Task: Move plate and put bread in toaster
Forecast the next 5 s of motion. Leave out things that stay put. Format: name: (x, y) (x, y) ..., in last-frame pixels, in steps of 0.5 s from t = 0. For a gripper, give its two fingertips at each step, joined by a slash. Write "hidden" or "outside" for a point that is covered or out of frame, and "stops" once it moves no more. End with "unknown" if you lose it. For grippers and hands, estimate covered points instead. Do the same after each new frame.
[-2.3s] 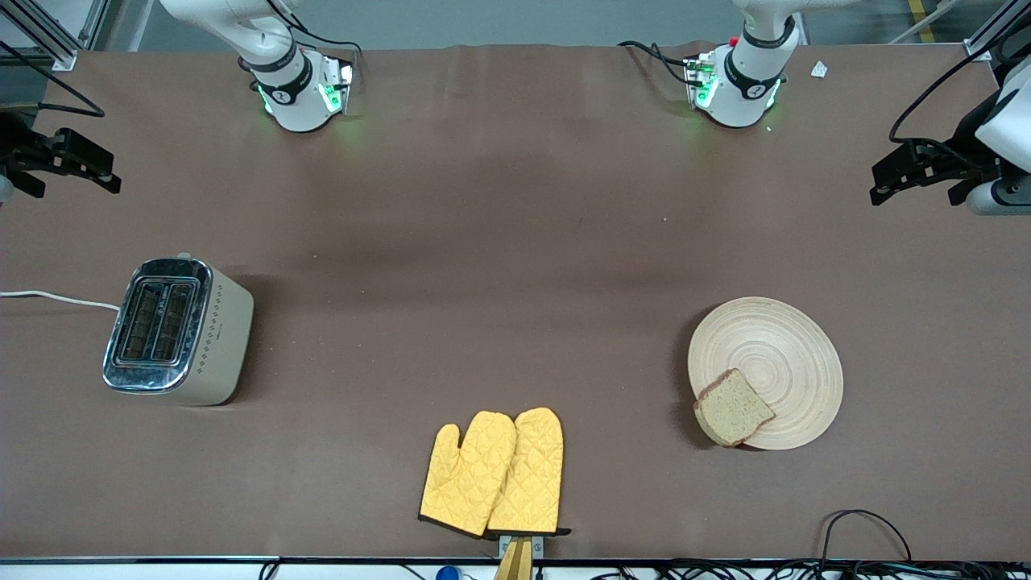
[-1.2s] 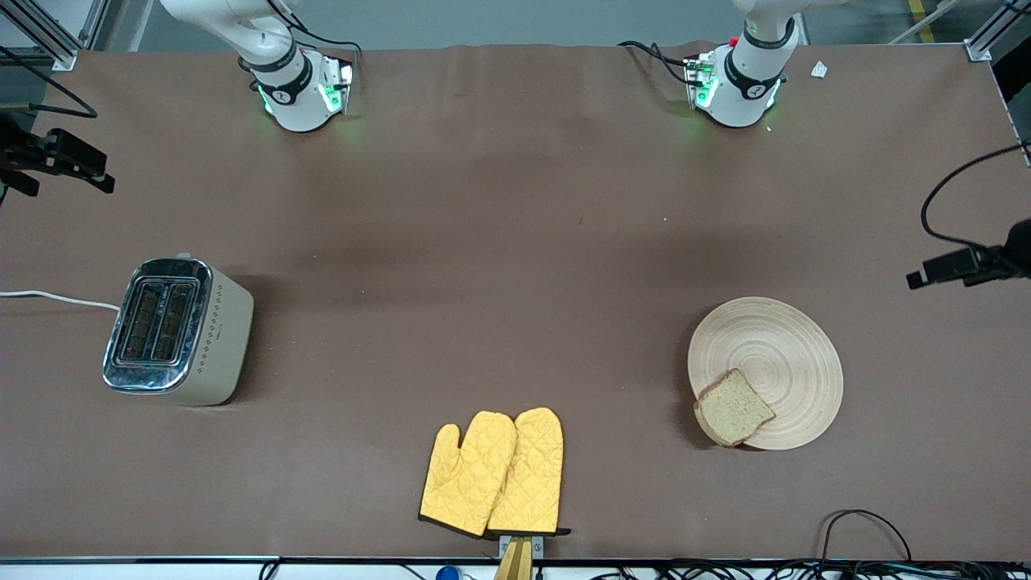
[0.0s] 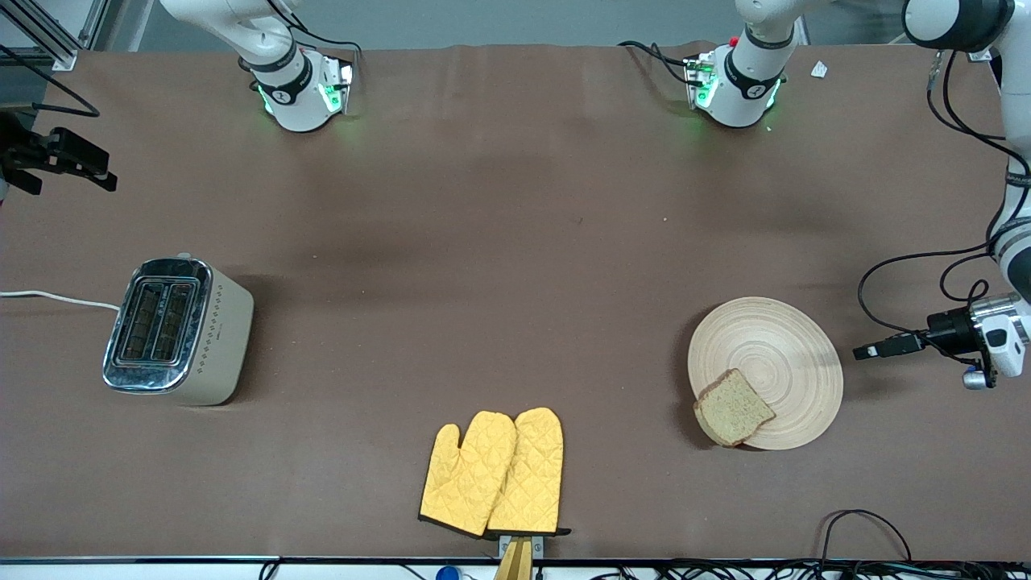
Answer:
round wooden plate: (765, 372) (765, 372) (765, 372) (765, 372) (760, 373) (742, 374) (705, 364) (655, 342) (588, 306) (530, 282) (496, 274)
slice of bread: (733, 408) (733, 408) (733, 408) (733, 408) (727, 408) (705, 408) (664, 394) (609, 366) (537, 323) (478, 294) (447, 285)
robot's left gripper: (856, 356)/(864, 352) (838, 358)/(846, 354) (824, 360)/(829, 358) (818, 361)/(821, 360) (817, 362)/(818, 362) (798, 364)/(799, 364) (766, 361)/(767, 362) (722, 347)/(722, 347) (642, 315)/(643, 316) (582, 295)/(584, 297) (541, 289)/(543, 290)
robot's right gripper: (43, 188)/(113, 185) (44, 188)/(113, 185) (45, 188)/(113, 185) (45, 188)/(114, 185) (42, 188)/(111, 185) (40, 188)/(109, 185) (48, 187)/(112, 184) (61, 188)/(124, 183) (104, 243)/(161, 240) (203, 319)/(252, 324) (313, 321)/(355, 324)

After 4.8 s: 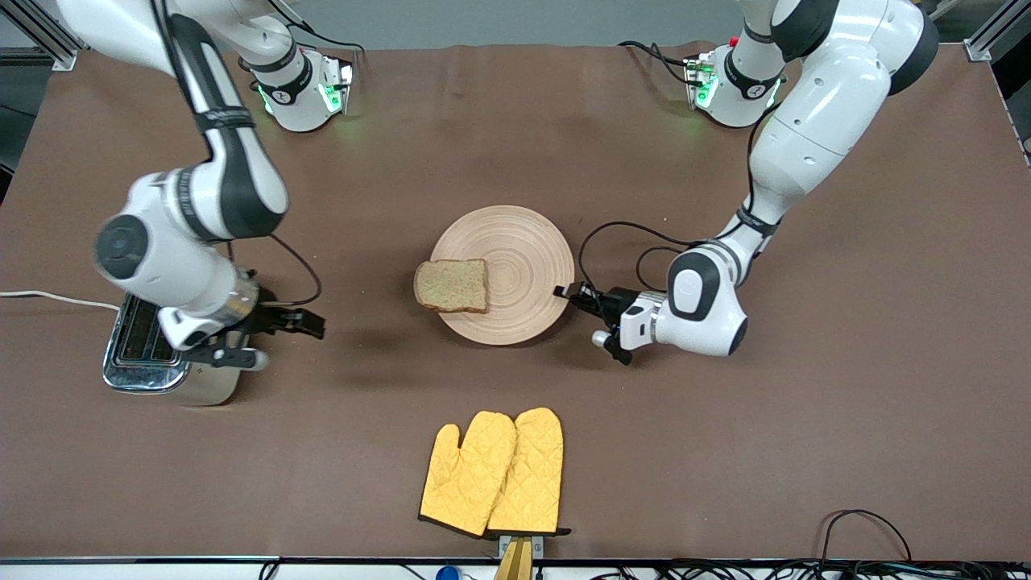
slice of bread: (451, 285) (441, 285) (440, 285) (440, 285) (441, 285) (444, 284) (393, 279) (315, 272) (236, 268) (176, 301) (159, 317)
robot's left gripper: (554, 290)/(555, 291) (538, 287)/(541, 290) (586, 327)/(600, 335) (730, 361)/(747, 360) (833, 328)/(859, 323) (906, 256)/(961, 253) (924, 193)/(999, 187) (905, 181)/(976, 176) (900, 184)/(970, 180) (902, 192)/(971, 188) (908, 198)/(977, 193)
robot's right gripper: (274, 330)/(319, 334) (349, 299)/(389, 303) (379, 273)/(419, 278) (389, 272)/(423, 276) (398, 282)/(419, 285) (412, 279)/(415, 280) (398, 264)/(401, 265) (281, 255)/(285, 256) (191, 246)/(196, 248) (128, 263)/(133, 265) (95, 290)/(100, 291)

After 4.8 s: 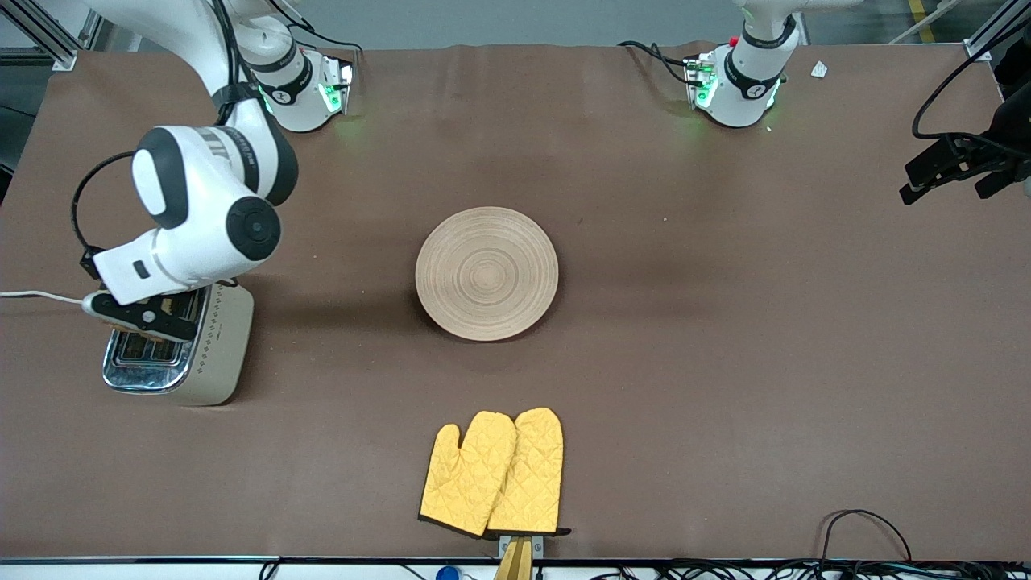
robot's right gripper: (104, 284)/(109, 285) (100, 295)/(106, 297) (116, 308)/(121, 309) (118, 312)/(123, 313) (120, 321)/(124, 322) (115, 321)/(144, 331) (130, 297)/(190, 321) (50, 244)/(117, 262) outside/(60, 206) (11, 201)/(78, 210) (9, 200)/(77, 207)

